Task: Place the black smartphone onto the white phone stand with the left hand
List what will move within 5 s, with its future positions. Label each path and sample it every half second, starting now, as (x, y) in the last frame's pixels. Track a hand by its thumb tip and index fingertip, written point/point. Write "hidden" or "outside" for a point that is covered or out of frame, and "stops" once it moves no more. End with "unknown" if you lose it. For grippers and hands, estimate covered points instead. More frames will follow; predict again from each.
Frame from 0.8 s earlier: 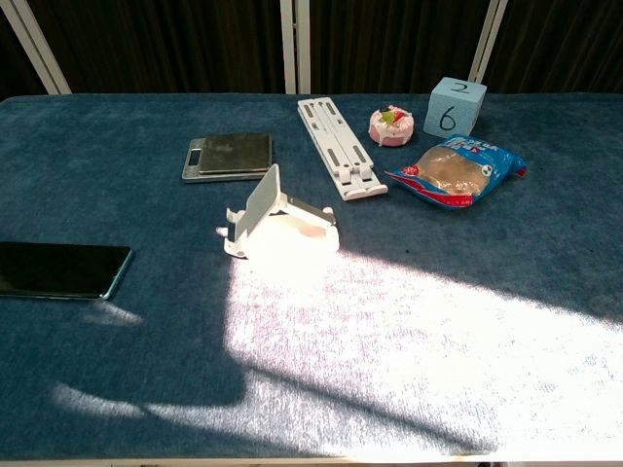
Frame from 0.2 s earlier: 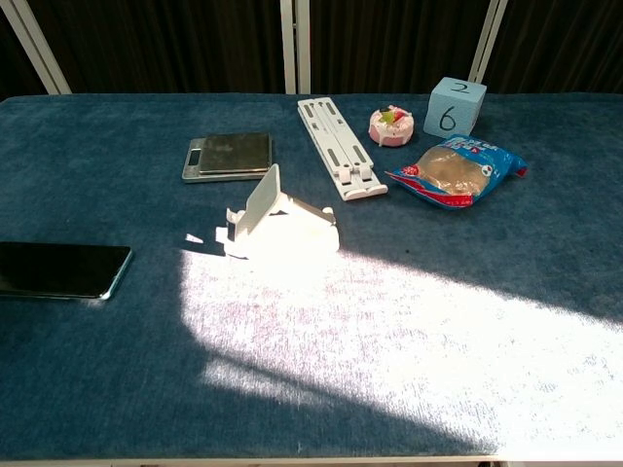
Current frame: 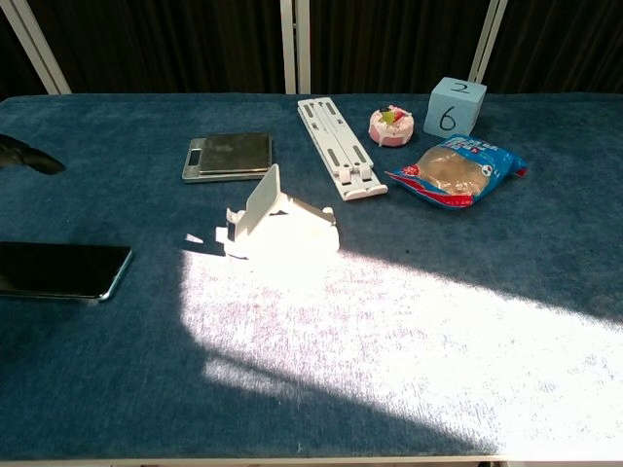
black smartphone: (51, 270) (51, 270) (51, 270) (53, 268) (62, 259) (91, 199) (191, 145) (251, 146) (261, 159) (266, 168) (270, 174)
left robot hand: (0, 272)/(64, 168) (56, 306)/(113, 224) (68, 306)/(111, 238) (74, 301)/(107, 242) (85, 289)/(112, 230) (114, 218)/(132, 159) (212, 153)/(217, 97) (276, 146)/(267, 93) (289, 159)/(274, 104) (293, 172)/(279, 114) (297, 184)/(280, 109)

